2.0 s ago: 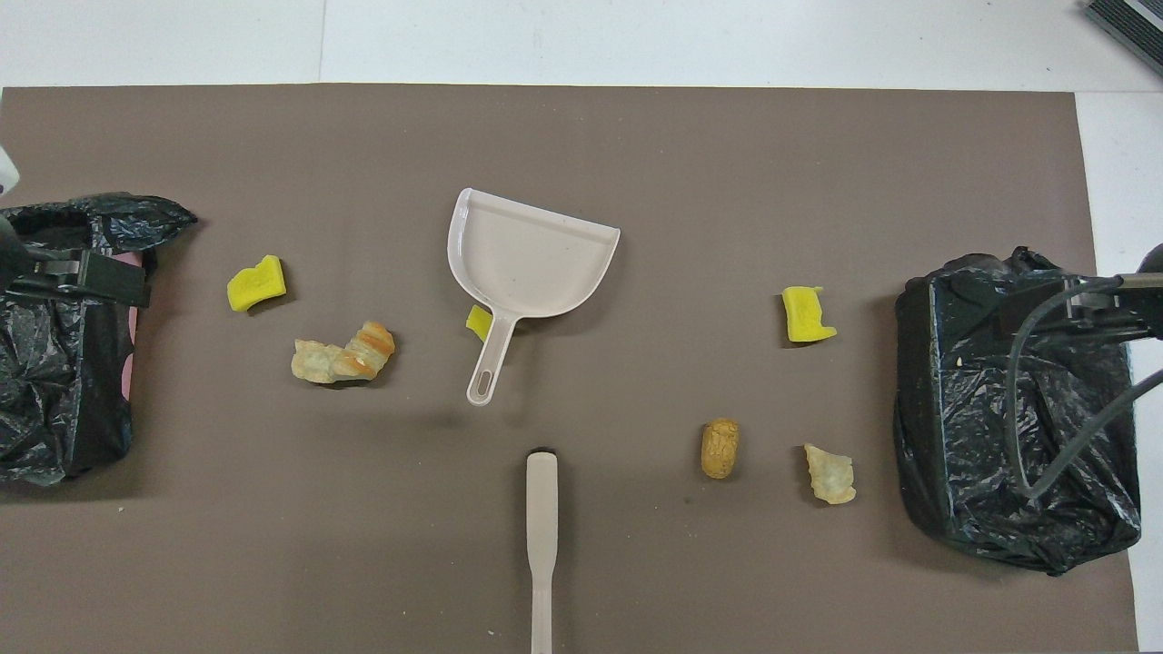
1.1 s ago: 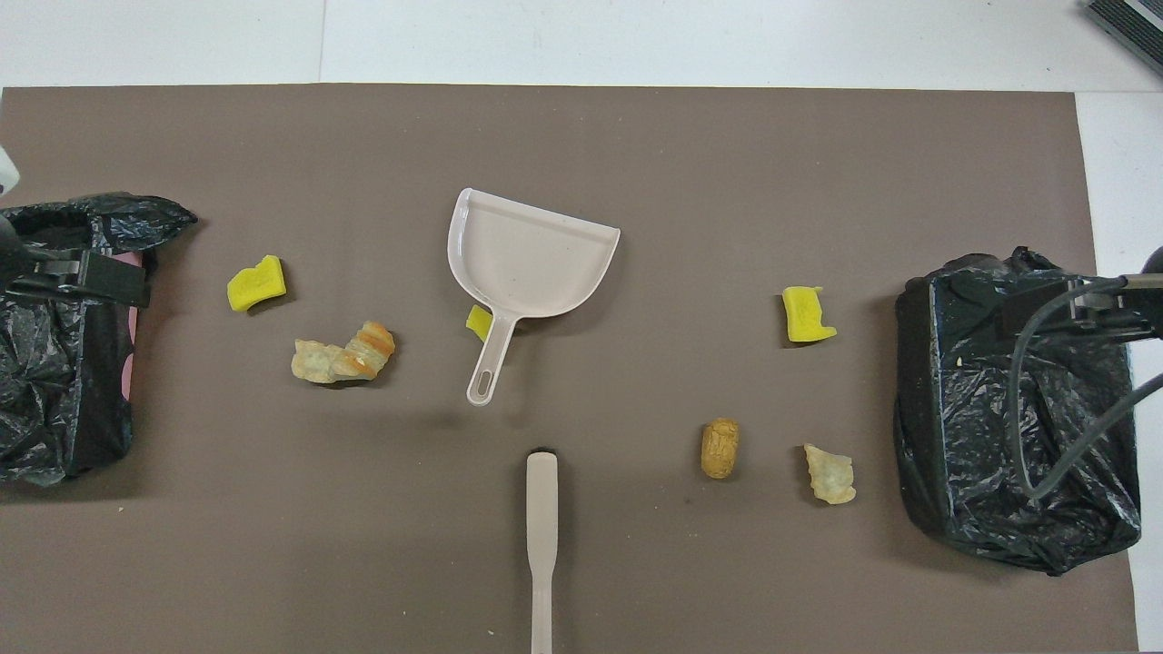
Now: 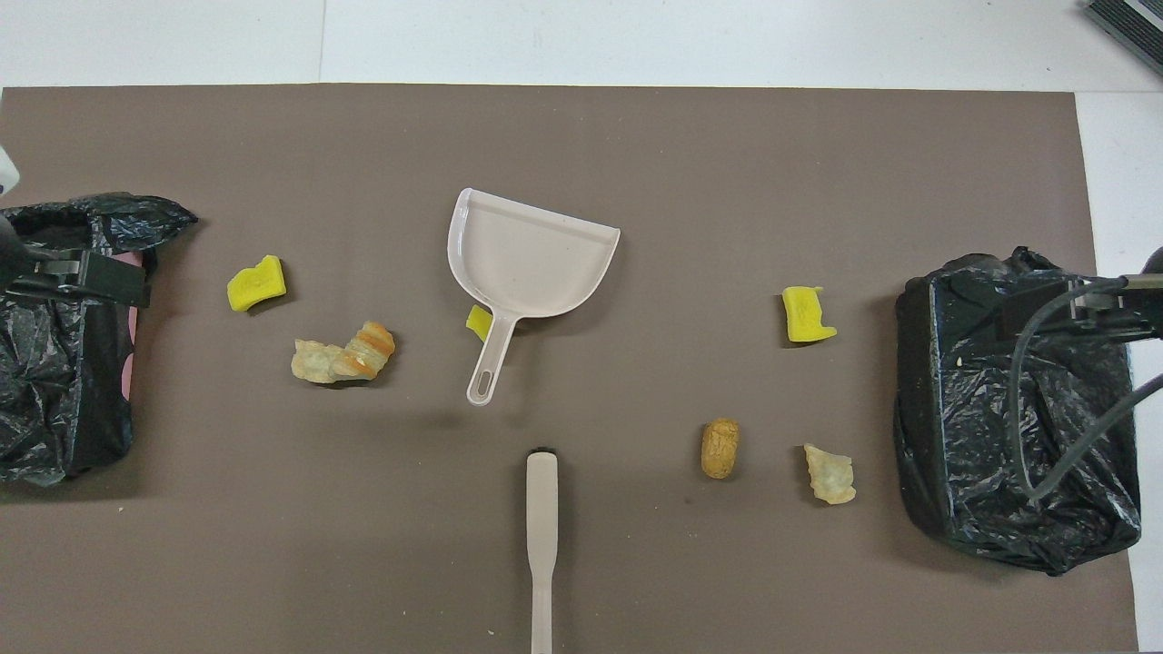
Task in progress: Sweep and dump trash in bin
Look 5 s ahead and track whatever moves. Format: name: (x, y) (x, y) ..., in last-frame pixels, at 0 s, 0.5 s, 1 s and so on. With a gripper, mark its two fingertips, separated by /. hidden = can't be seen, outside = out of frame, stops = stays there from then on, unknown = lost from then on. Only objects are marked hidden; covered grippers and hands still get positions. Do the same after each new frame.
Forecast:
beige hand brush: (541, 556) (541, 556) (541, 556) (541, 556) (541, 556) (541, 556) (541, 556) (541, 556) (541, 556) (534, 553) (485, 542)
robot's left gripper: (136, 293)/(35, 289) (136, 293)/(35, 289) (137, 293)/(35, 289) (166, 303)/(67, 297) (322, 365)/(236, 349) (468, 452)/(389, 441) (542, 536)/(471, 527) (572, 594)/(503, 586) (555, 606)/(527, 604) (539, 596)/(520, 597) (486, 569)/(466, 570)
robot's right gripper: (1107, 329)/(1001, 327) (1106, 329)/(1001, 327) (1107, 329)/(1001, 327) (1109, 329)/(1003, 327) (1115, 317)/(1010, 312) (946, 280)/(855, 274) (744, 286)/(665, 275) (619, 295)/(546, 278) (557, 315)/(491, 300) (519, 344)/(452, 331) (521, 347)/(458, 333)

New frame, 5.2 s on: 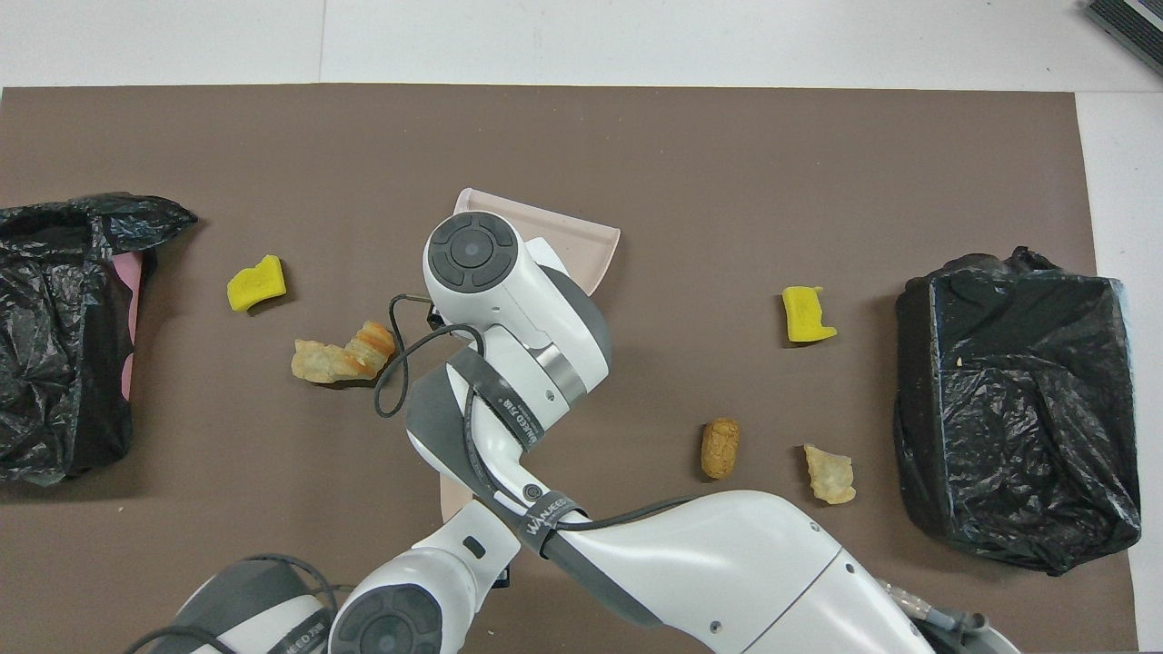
beige dustpan: (525, 273) (530, 256) (532, 244) (527, 253) (583, 252) (618, 292) (608, 315) stops
beige hand brush: (456, 536) (374, 483) (282, 423) (225, 363) (184, 319) (213, 347) (268, 378) (325, 384) (441, 375) (521, 358) (497, 328)
yellow-green sponge piece: (256, 283) (256, 283) (256, 283) (256, 283) (256, 283) (279, 293) (309, 307) (357, 309) (476, 299) (558, 287) (527, 262)
yellow-green sponge wedge: hidden (489, 331) (489, 331) (489, 331) (489, 331) (489, 331) (489, 331) (489, 331) (546, 315) (600, 297) (615, 290)
croissant piece: (367, 351) (367, 351) (367, 351) (367, 351) (367, 351) (367, 351) (373, 349) (410, 343) (507, 348) (598, 348) (624, 347)
croissant piece: (318, 362) (318, 362) (318, 362) (318, 362) (318, 362) (318, 362) (324, 363) (365, 361) (474, 356) (561, 356) (578, 359)
robot's left gripper: (449, 554)/(428, 555) (357, 507)/(336, 507) (258, 442)/(237, 442) (187, 358)/(166, 357) (166, 349)/(146, 346) (212, 386)/(194, 383) (284, 417)/(265, 419) (366, 415)/(347, 418) (467, 407)/(450, 409) (549, 397)/(531, 398) (510, 359)/(492, 363)
robot's right gripper: (521, 348)/(469, 337) (514, 332)/(491, 327) (546, 324)/(523, 326) (610, 286)/(589, 297) (684, 276)/(672, 295) (711, 290)/(709, 312) (687, 301)/(688, 323) stops

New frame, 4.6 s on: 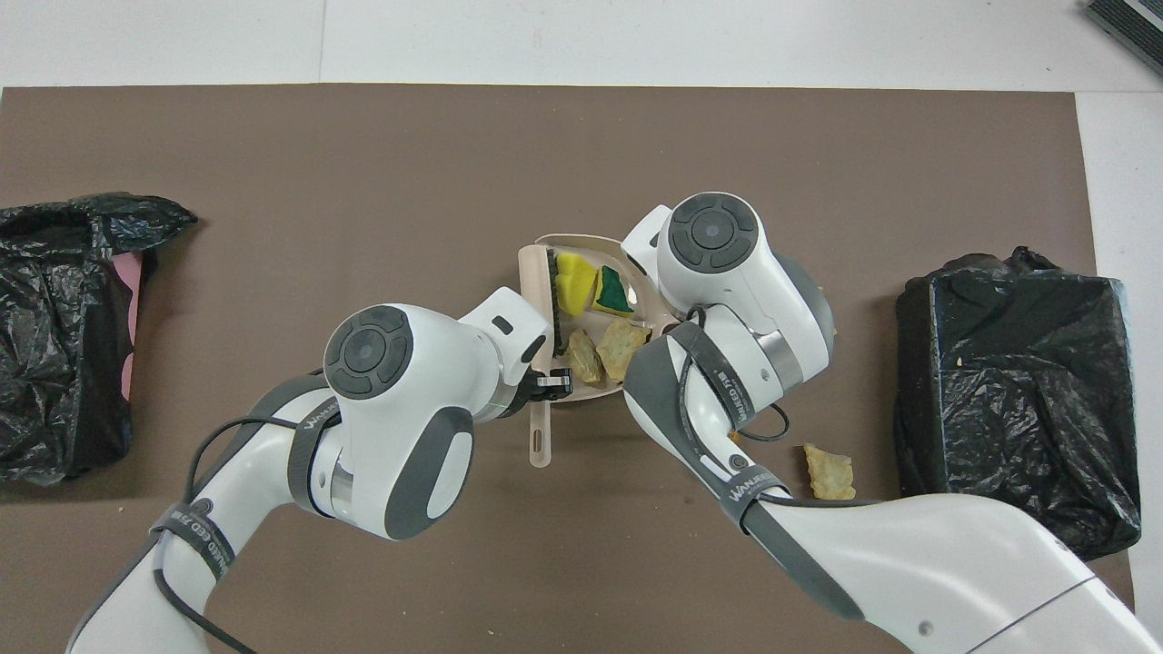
beige dustpan: (605, 318) (607, 314) (607, 314) (609, 314) (612, 312) (615, 311) (630, 304) (700, 278) (783, 297) (925, 367) (1102, 427)
beige hand brush: (538, 352) (481, 318) (483, 327) (533, 367) (528, 406) (520, 439) (506, 462) (501, 511) stops
yellow-green sponge piece: (574, 283) (508, 253) (505, 258) (551, 279) (561, 288) (569, 296) (584, 289) (651, 263) (731, 281) (869, 351) (1056, 418)
yellow-green sponge wedge: (612, 292) (616, 289) (616, 289) (617, 289) (619, 288) (622, 287) (636, 281) (710, 257) (795, 274) (933, 335) (1117, 381)
croissant piece: (622, 347) (625, 347) (625, 347) (626, 347) (627, 345) (629, 343) (644, 338) (716, 320) (802, 342) (948, 410) (1139, 459)
croissant piece: (581, 356) (576, 360) (576, 360) (579, 357) (583, 356) (586, 356) (594, 357) (659, 333) (741, 356) (883, 432) (1080, 490)
robot's left gripper: (550, 389)/(532, 390) (493, 352)/(475, 357) (498, 362)/(481, 366) (576, 447)/(557, 447) (538, 492)/(518, 490) (527, 474)/(506, 475) (504, 526)/(484, 529) (520, 552)/(502, 554) (518, 521)/(472, 527) (448, 397)/(380, 408) (371, 298)/(302, 307)
robot's right gripper: (689, 301)/(690, 323) (693, 300)/(693, 322) (693, 300)/(693, 322) (693, 300)/(694, 322) (694, 300)/(695, 321) (699, 298)/(700, 319) (727, 284)/(726, 305) (822, 280)/(819, 305) (968, 330)/(967, 358) (1127, 395)/(1130, 424) outside

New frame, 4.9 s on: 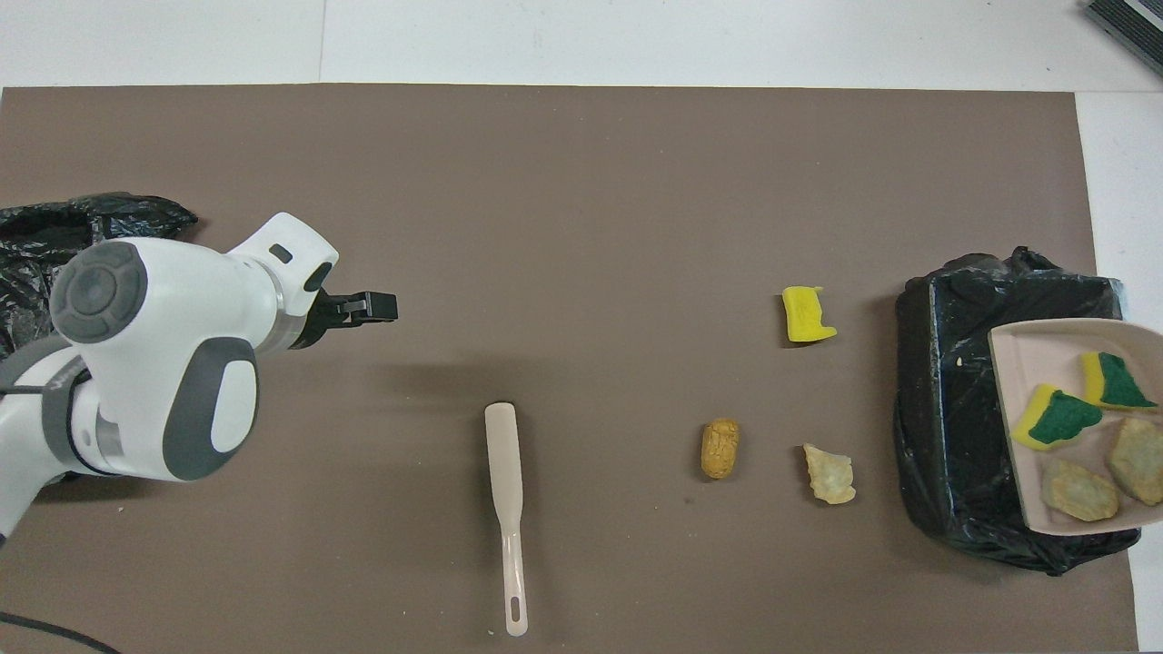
beige dustpan: (1101, 427) (1108, 426) (1106, 417) (1110, 404) (1124, 410) (1090, 415) (1085, 404) (1092, 364) (1001, 286) (860, 206) (743, 163)
yellow-green sponge piece: (1056, 418) (1058, 420) (1030, 411) (977, 384) (965, 369) (965, 369) (967, 367) (969, 365) hidden hidden (969, 365)
yellow-green sponge wedge: (1116, 381) (1121, 379) (1105, 374) (1078, 362) (1074, 367) (1009, 390) (958, 396) stops
croissant piece: (1139, 460) (1135, 453) (1086, 442) (1010, 430) (998, 425) hidden hidden (998, 425) hidden (998, 425) (998, 425)
croissant piece: (1079, 490) (1086, 487) (1062, 487) (1005, 491) (981, 494) hidden hidden (981, 494) (981, 494) (981, 494) hidden
robot's left gripper: (380, 306)/(312, 315) (311, 277)/(237, 280) (237, 282)/(153, 284) (206, 305)/(118, 305) (176, 318)/(79, 314) (167, 322)/(69, 317) (157, 318)/(57, 314) (148, 322)/(47, 318) stops
robot's right gripper: outside outside outside outside outside outside outside outside (1145, 277)/(1136, 309) (956, 251)/(935, 275) (800, 240)/(775, 251)

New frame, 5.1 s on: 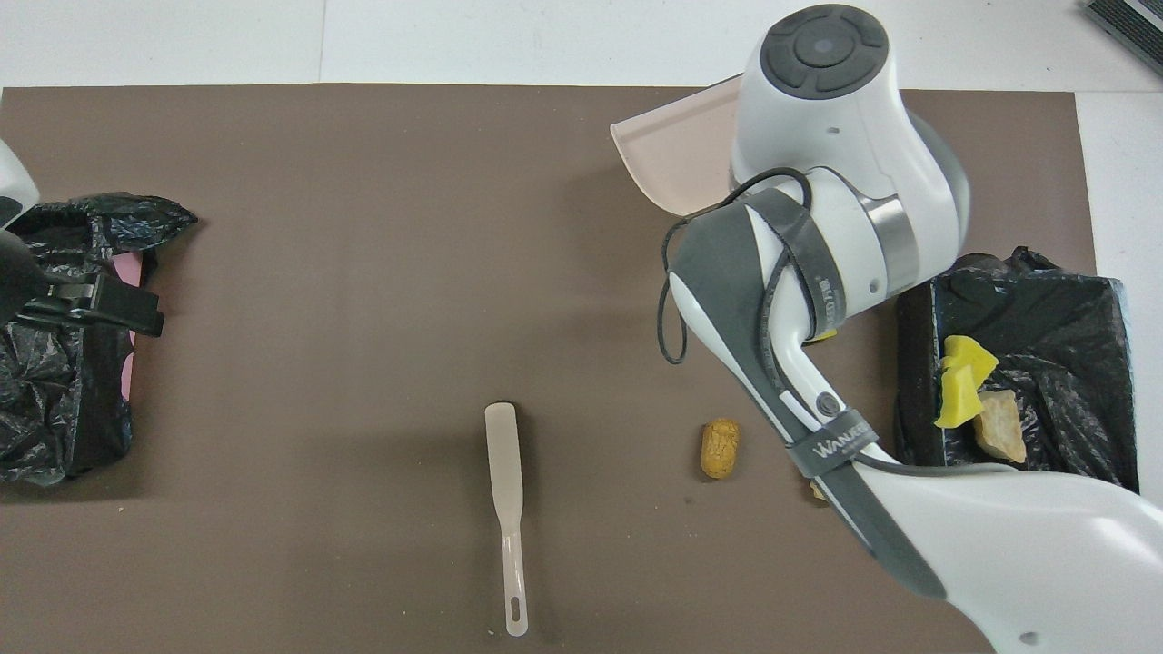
beige dustpan: (712, 154) (596, 188) (541, 180) (508, 206) (505, 221) stops
robot's left gripper: (149, 322)/(47, 318) (149, 322)/(47, 318) (149, 322)/(47, 318) (149, 322)/(47, 318) (153, 320)/(51, 316) (193, 287)/(97, 281) (319, 268)/(241, 256) (455, 274)/(383, 265) (510, 273)/(441, 273) (547, 304)/(483, 302) (542, 292)/(483, 292)
robot's right gripper: (753, 245)/(727, 252) (612, 271)/(588, 273) (537, 271)/(514, 270) (522, 292)/(500, 291) (522, 296)/(491, 295) (560, 290)/(490, 287) (596, 377)/(516, 380) (581, 503)/(500, 512) (568, 535)/(493, 547) (557, 563)/(487, 575) (548, 571)/(481, 582)

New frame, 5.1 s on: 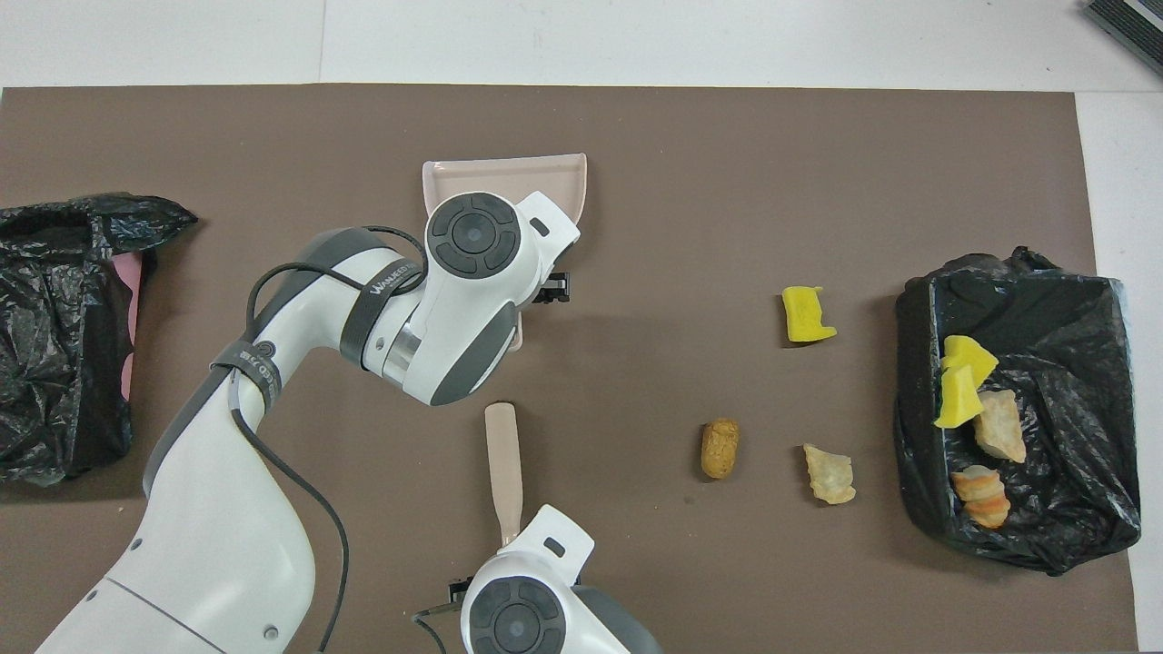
beige dustpan: (505, 222) (511, 222) (451, 169) (408, 170) (385, 195) (405, 268) (442, 339) (502, 395) (542, 422) (552, 427) (554, 425)
beige hand brush: (507, 514) (507, 514) (516, 518) (625, 534) (743, 543) (820, 534) (858, 534) (815, 535) (746, 522) (703, 503) (649, 492)
small golden-brown roll: (720, 447) (720, 447) (720, 447) (720, 447) (720, 447) (720, 447) (720, 447) (715, 445) (691, 433) (652, 410) (578, 391)
pale bread scrap: (829, 474) (829, 474) (829, 474) (829, 474) (829, 474) (829, 474) (828, 474) (786, 467) (721, 450) (679, 430) (620, 416)
robot's left gripper: (540, 292)/(486, 291) (507, 279)/(485, 280) (442, 239)/(419, 237) (362, 235)/(338, 226) (304, 259)/(288, 241) (300, 305)/(297, 282) (376, 381)/(377, 358) (426, 409)/(429, 385) (450, 425)/(453, 401) (459, 426)/(461, 403) (465, 421)/(466, 398)
robot's right gripper: (547, 571)/(481, 583) (529, 574)/(499, 578) (529, 585)/(509, 586) (618, 610)/(596, 608) (740, 616)/(720, 608) (833, 598)/(812, 588) (847, 609)/(826, 601) (795, 607)/(774, 604) (733, 580)/(713, 576) (641, 558)/(622, 556) (601, 553)/(581, 551)

